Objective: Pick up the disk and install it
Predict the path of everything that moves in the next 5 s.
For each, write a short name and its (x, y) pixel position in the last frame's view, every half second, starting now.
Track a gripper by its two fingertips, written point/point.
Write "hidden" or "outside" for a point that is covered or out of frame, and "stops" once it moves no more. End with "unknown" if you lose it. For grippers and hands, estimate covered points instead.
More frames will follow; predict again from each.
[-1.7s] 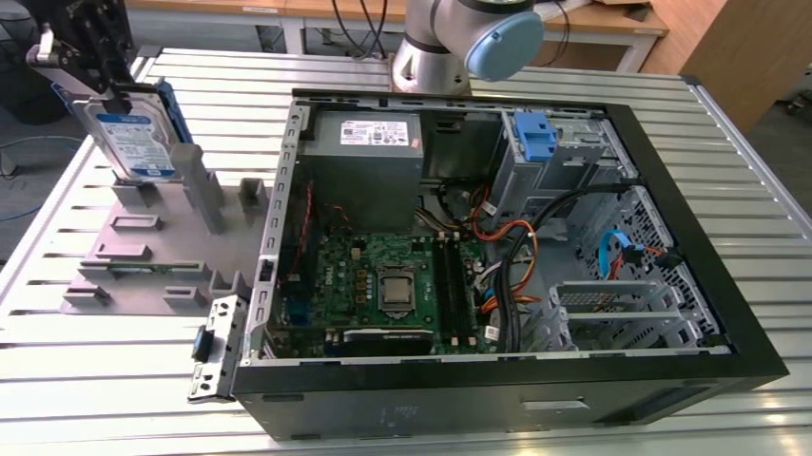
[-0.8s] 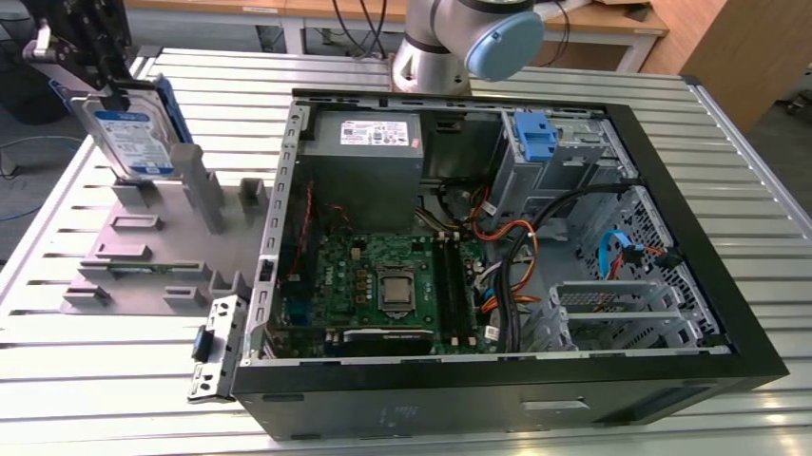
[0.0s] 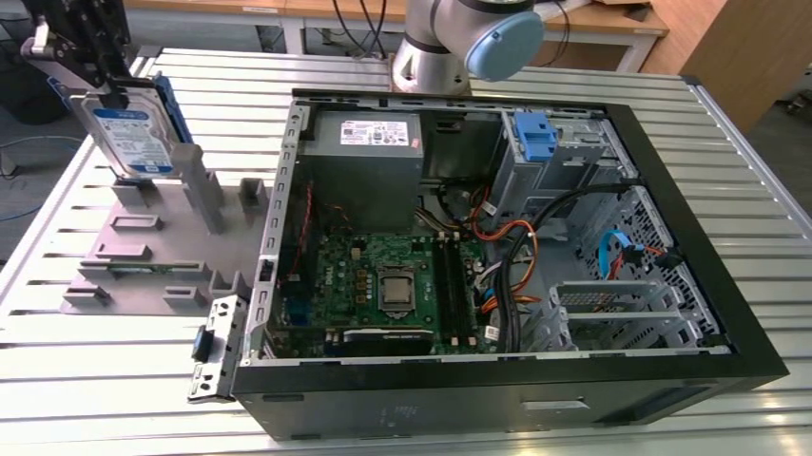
hard drive in blue caddy: (132, 130) (131, 129) (130, 127) (129, 125) (128, 124) (127, 123) (126, 122) (126, 120) stops
gripper: (115, 120)/(108, 136) (115, 119)/(107, 134) (113, 117)/(105, 132) (112, 115)/(104, 130) (112, 114)/(104, 130) (111, 113)/(103, 129) (110, 112)/(102, 127) (109, 110)/(101, 126) stops

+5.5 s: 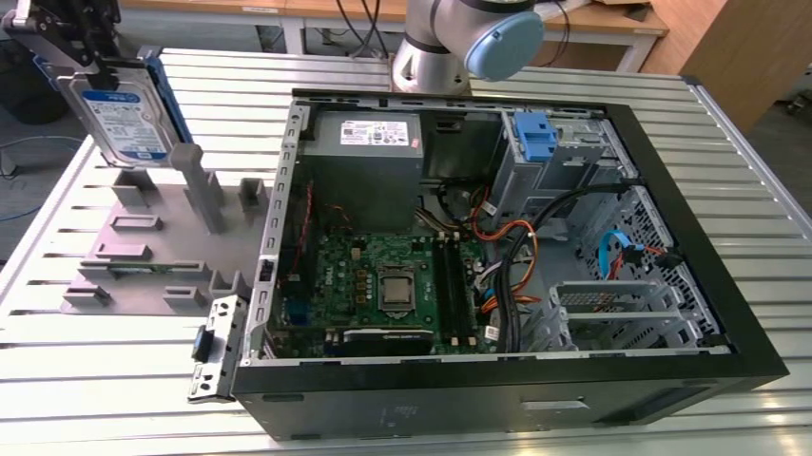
gripper: (105, 104)/(96, 119) (103, 101)/(94, 117) (102, 100)/(94, 116) (102, 99)/(93, 115) (101, 98)/(92, 114) (100, 96)/(91, 111) (99, 95)/(90, 110) stops

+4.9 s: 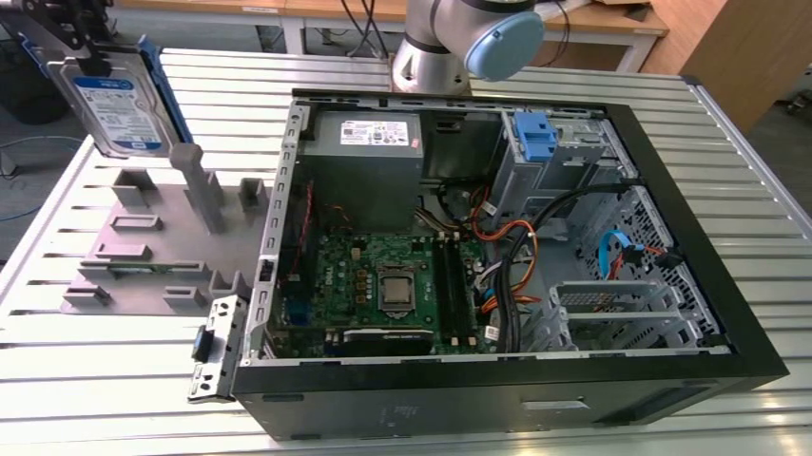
hard drive in blue caddy: (115, 101) (115, 100) (114, 99) (114, 98) (114, 97) (113, 96) (112, 94) (111, 92) (109, 88) (107, 85) (106, 82)
gripper: (96, 90)/(87, 106) (95, 89)/(86, 105) (95, 88)/(86, 104) (94, 88)/(85, 103) (94, 87)/(85, 103) (93, 85)/(84, 101) (92, 84)/(83, 100) (90, 81)/(81, 97) (88, 77)/(78, 93) (86, 74)/(76, 90) (84, 72)/(74, 87)

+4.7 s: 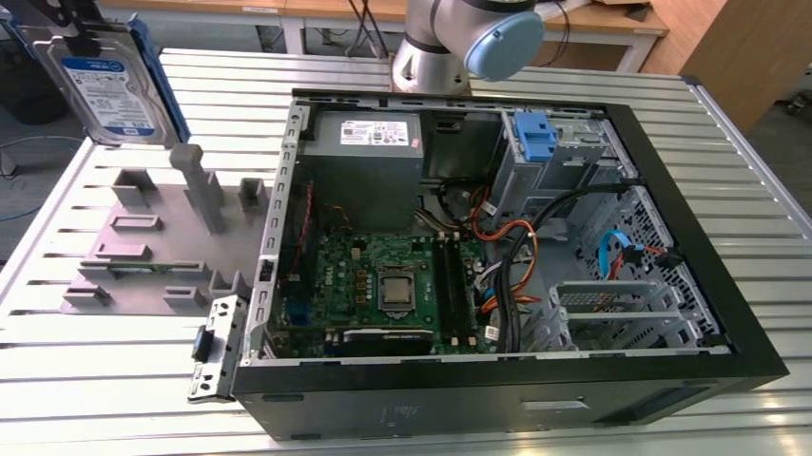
hard drive in blue caddy: (107, 84) (105, 81) (104, 79) (103, 78) (103, 76) (102, 75) (100, 73) (100, 72) stops
gripper: (85, 73)/(75, 89) (83, 71)/(74, 86) (82, 69)/(72, 84) (81, 67)/(71, 83) (80, 65)/(70, 81) (79, 63)/(69, 79) (78, 62)/(68, 78) (77, 61)/(67, 77) stops

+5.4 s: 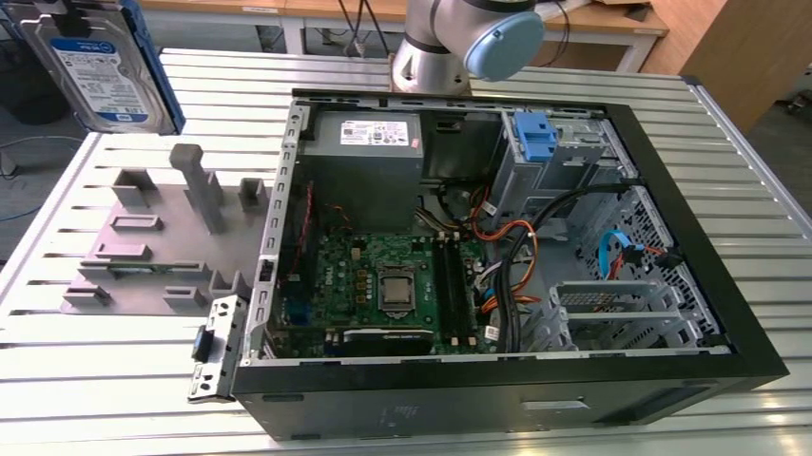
hard drive in blue caddy: (96, 66) (96, 64) (96, 63) (95, 61) (93, 59) (92, 58) (91, 56) (90, 53) stops
gripper: (74, 55)/(63, 70) (73, 53)/(62, 69) (72, 51)/(61, 67) (71, 49)/(60, 65) (69, 48)/(59, 63) (68, 46)/(57, 61) (67, 44)/(56, 59) (65, 41)/(54, 56) (63, 38)/(52, 54) stops

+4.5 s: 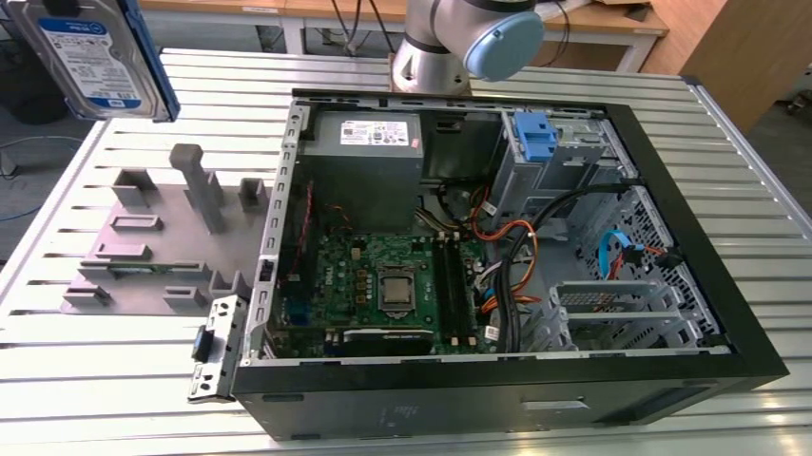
hard drive in blue caddy: (89, 49) (88, 47) (87, 45) (86, 44) (85, 42) (84, 40) (83, 39) stops
gripper: (62, 36)/(51, 52) (61, 34)/(50, 50) (60, 32)/(49, 48) (59, 30)/(47, 46) (57, 28)/(46, 43) (56, 26)/(44, 41) (55, 24)/(43, 40) (54, 22)/(42, 38) stops

